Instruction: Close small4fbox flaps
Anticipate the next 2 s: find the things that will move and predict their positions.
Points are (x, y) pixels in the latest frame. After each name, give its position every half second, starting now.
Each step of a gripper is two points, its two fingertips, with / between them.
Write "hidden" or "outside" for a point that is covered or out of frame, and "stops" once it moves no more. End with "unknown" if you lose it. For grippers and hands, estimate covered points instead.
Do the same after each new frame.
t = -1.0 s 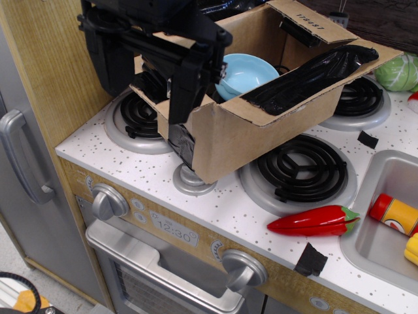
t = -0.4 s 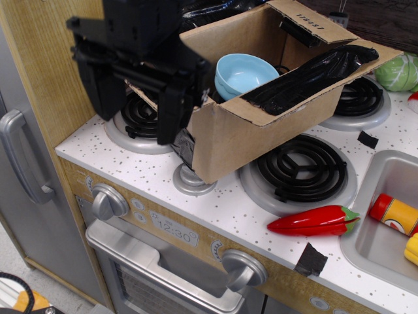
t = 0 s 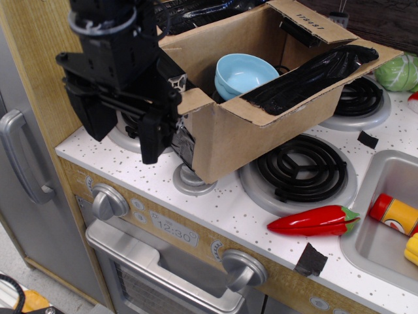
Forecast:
small cardboard box flap: (164, 85) (165, 82) (168, 67) (184, 56) (195, 54)
black robot gripper: (99, 139)/(150, 163) (104, 136)/(146, 159) (121, 102)/(160, 128) (147, 59)/(187, 90) (185, 40)/(222, 72)

